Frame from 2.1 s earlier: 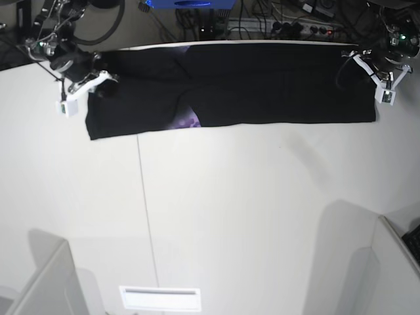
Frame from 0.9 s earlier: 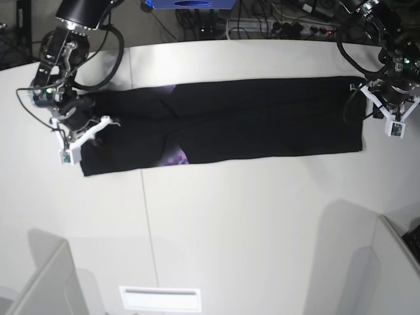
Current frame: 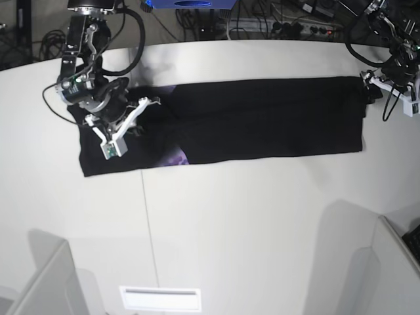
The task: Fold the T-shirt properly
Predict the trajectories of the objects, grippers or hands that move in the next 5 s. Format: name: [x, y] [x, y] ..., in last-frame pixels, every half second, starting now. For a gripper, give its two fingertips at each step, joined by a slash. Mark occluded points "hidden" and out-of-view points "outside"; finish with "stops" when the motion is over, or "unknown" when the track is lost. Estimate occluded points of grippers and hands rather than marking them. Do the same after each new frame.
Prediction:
black T-shirt with sun print: [220, 123] [220, 122] [220, 122] [220, 122] [218, 121] [217, 120] [212, 120] [208, 121] stops
robot's left gripper: [391, 98]/[366, 103] [373, 106]/[349, 112] [353, 117]/[344, 119] [369, 108]/[367, 109] [364, 116]/[362, 116] [317, 116]/[315, 116] [275, 119]/[273, 118] [262, 124]/[260, 123] [247, 122]/[244, 121] [245, 126]/[243, 125] [247, 126]/[241, 124]
robot's right gripper: [144, 139]/[144, 139] [144, 136]/[144, 136] [144, 134]/[144, 134] [144, 130]/[144, 130] [148, 131]/[148, 131] [148, 130]/[148, 130] [148, 130]/[148, 130] [147, 131]/[147, 131] [143, 131]/[143, 131] stops

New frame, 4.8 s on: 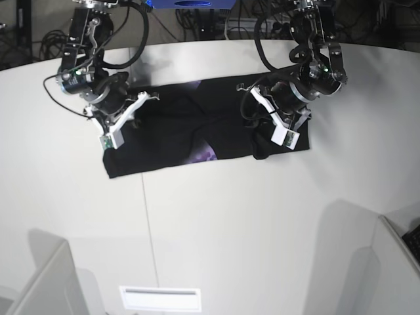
black T-shirt with sun print: [206, 121] [206, 121] [206, 121] [206, 121] [206, 121] [205, 123] [203, 127] [205, 129] [223, 127] [236, 124] [240, 123]
robot's left gripper: [245, 126]/[243, 125] [251, 133]/[229, 125] [314, 130]/[314, 130] [376, 93]/[376, 93] [348, 89]/[348, 89] [312, 100]/[312, 100] [282, 106]/[282, 106] [276, 111]/[276, 111] [276, 111]/[276, 111] [277, 107]/[277, 107] [277, 105]/[277, 105]
robot's right gripper: [142, 131]/[142, 131] [142, 131]/[142, 131] [125, 143]/[122, 143] [111, 153]/[92, 147] [117, 145]/[100, 140] [134, 138]/[118, 136] [122, 139]/[120, 139] [152, 153]/[149, 154] [191, 143]/[188, 144] [228, 139]/[225, 140] [244, 131]/[241, 132]

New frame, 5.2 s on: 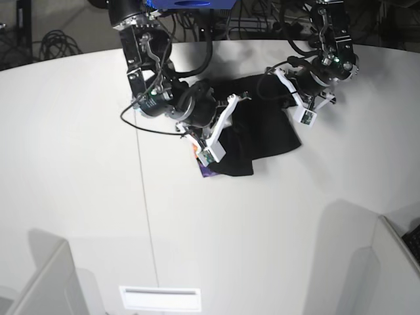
black T-shirt with sun print: [241, 123] [244, 121] [246, 120] [246, 120] [246, 120] [247, 120] [249, 118] [252, 117] stops
robot's left gripper: [277, 105]/[277, 105] [277, 105]/[277, 105] [280, 105]/[279, 105] [279, 101]/[279, 101] [311, 93]/[311, 93] [345, 79]/[345, 79] [365, 75]/[365, 75] [360, 79]/[360, 79] [343, 107]/[318, 106] [291, 116]/[273, 121] [273, 114]/[268, 115]
robot's right gripper: [245, 132]/[241, 133] [255, 124]/[252, 125] [266, 119]/[263, 120] [265, 122]/[263, 123] [263, 124]/[260, 126] [273, 122]/[253, 129] [306, 118]/[288, 131] [268, 146]/[267, 146] [200, 142]/[200, 142] [194, 134]/[194, 135] [161, 141]/[161, 141]

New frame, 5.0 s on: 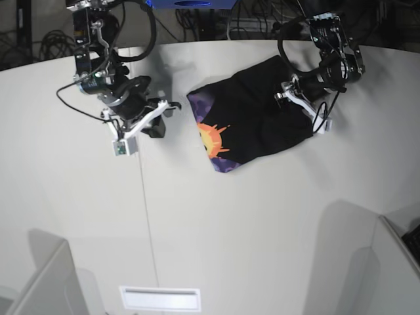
black T-shirt with sun print: [251, 114] [246, 112] [227, 108] [222, 112] [221, 119] [220, 124] [226, 133] [228, 136] [228, 136] [220, 137] [204, 138]
robot's left gripper: [273, 114]/[268, 115] [266, 124]/[261, 121] [235, 128]/[233, 122] [223, 136]/[224, 129] [220, 140]/[221, 133] [219, 158]/[220, 136] [222, 209]/[219, 175] [257, 208]/[257, 208] [296, 126]/[296, 126] [268, 128]/[268, 128] [235, 137]/[235, 137]
robot's right gripper: [161, 141]/[161, 141] [118, 128]/[118, 128] [96, 104]/[96, 104] [96, 91]/[96, 91] [97, 94]/[97, 94] [97, 102]/[97, 102] [111, 106]/[111, 106] [116, 111]/[116, 111] [158, 130]/[158, 130] [155, 124]/[155, 124] [156, 115]/[156, 115]

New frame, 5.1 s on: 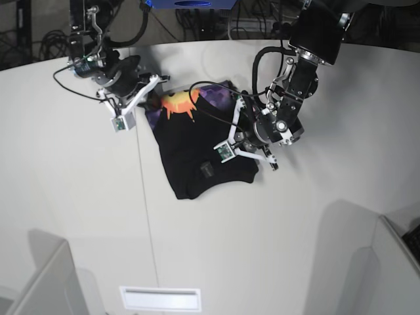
black T-shirt with sun print: [201, 138] [201, 138] [202, 138] [206, 138] [209, 138] stops
robot's left gripper: [235, 137]/[235, 137] [283, 143]/[282, 143] [354, 136]/[354, 136] [364, 133]/[364, 133] [360, 123]/[360, 122] [368, 116]/[368, 116] [350, 106]/[350, 106] [360, 69]/[360, 69] [351, 23]/[351, 23] outside outside
robot's right gripper: [156, 113]/[156, 113] [142, 125]/[142, 125] [149, 120]/[149, 120] [160, 104]/[160, 104] [168, 98]/[168, 98] [133, 106]/[133, 106] [131, 82]/[131, 83] [126, 36]/[126, 36] outside outside outside

